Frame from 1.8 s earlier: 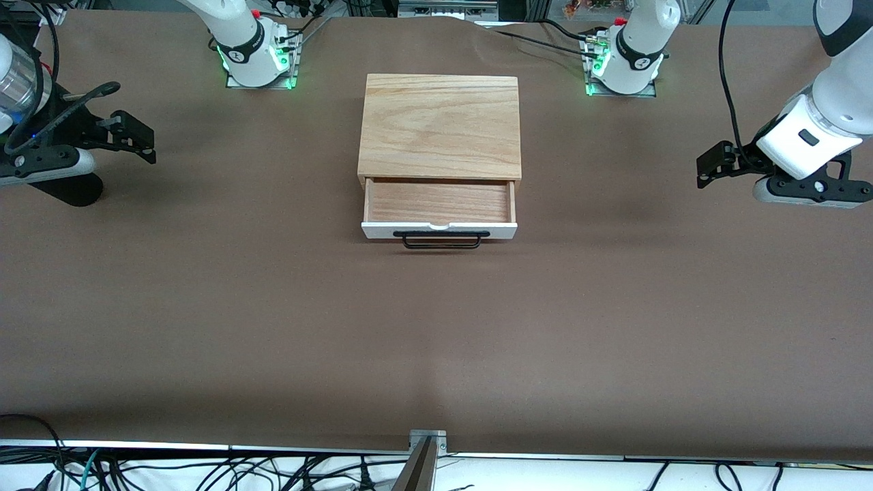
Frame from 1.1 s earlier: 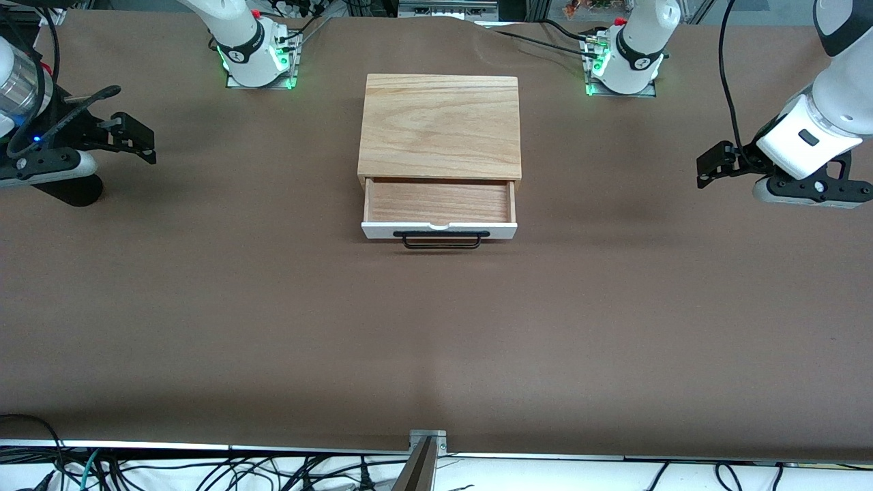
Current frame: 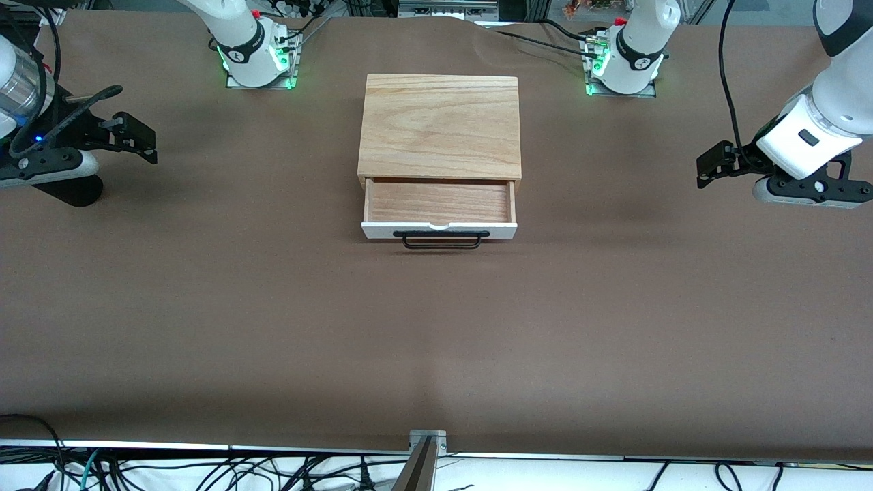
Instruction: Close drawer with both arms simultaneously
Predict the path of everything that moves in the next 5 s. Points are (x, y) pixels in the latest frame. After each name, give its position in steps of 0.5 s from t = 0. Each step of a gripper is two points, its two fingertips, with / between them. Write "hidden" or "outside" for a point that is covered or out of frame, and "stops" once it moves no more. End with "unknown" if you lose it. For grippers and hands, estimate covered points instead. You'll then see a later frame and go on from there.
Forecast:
robot's left gripper: (699, 183)/(753, 188) (699, 183)/(753, 187) (698, 183)/(752, 188) (669, 185)/(721, 193) (608, 215)/(655, 227) (561, 244)/(603, 257) (510, 252)/(549, 268) (493, 247)/(530, 263) (475, 237)/(510, 252) (473, 233)/(508, 247) (476, 222)/(511, 236)
robot's right gripper: (95, 168)/(152, 159) (96, 168)/(153, 159) (96, 167)/(153, 159) (120, 188)/(175, 179) (165, 194)/(214, 183) (268, 225)/(303, 212) (328, 253)/(359, 245) (353, 248)/(384, 239) (359, 245)/(389, 237) (367, 240)/(397, 231) (372, 234)/(402, 225)

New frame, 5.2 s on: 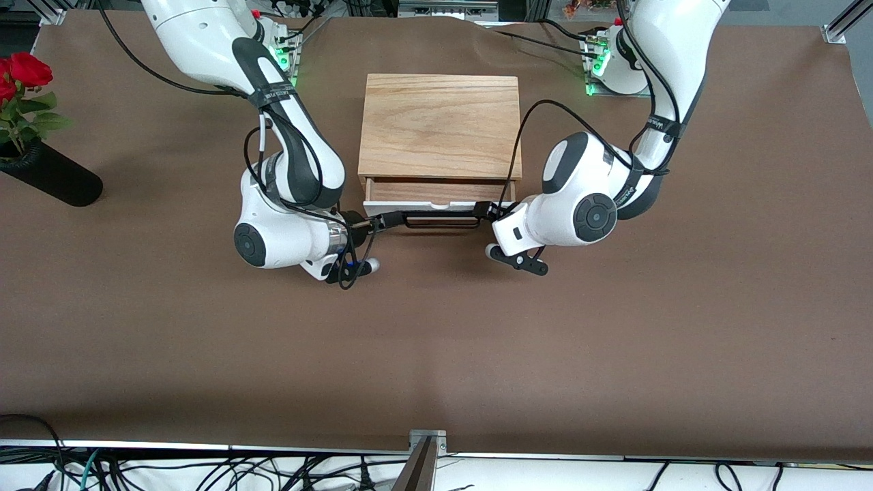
white-fronted wooden drawer: (439, 170) (439, 156) (439, 152) stops
robot's left gripper: (477, 214)/(511, 227) (481, 200)/(514, 213) (483, 191)/(517, 202) (484, 188)/(518, 198) (485, 191)/(520, 201) (518, 224)/(556, 233) (586, 251)/(631, 258) (611, 237)/(661, 244) (653, 203)/(707, 209) (702, 175)/(758, 182) (696, 172)/(752, 178)
robot's right gripper: (373, 229)/(403, 219) (372, 209)/(401, 199) (367, 198)/(396, 188) (365, 194)/(394, 185) (355, 203)/(384, 194) (282, 247)/(315, 233) (179, 211)/(225, 191) (98, 192)/(153, 173) (60, 159)/(118, 148) (66, 162)/(123, 151) (72, 161)/(130, 151)

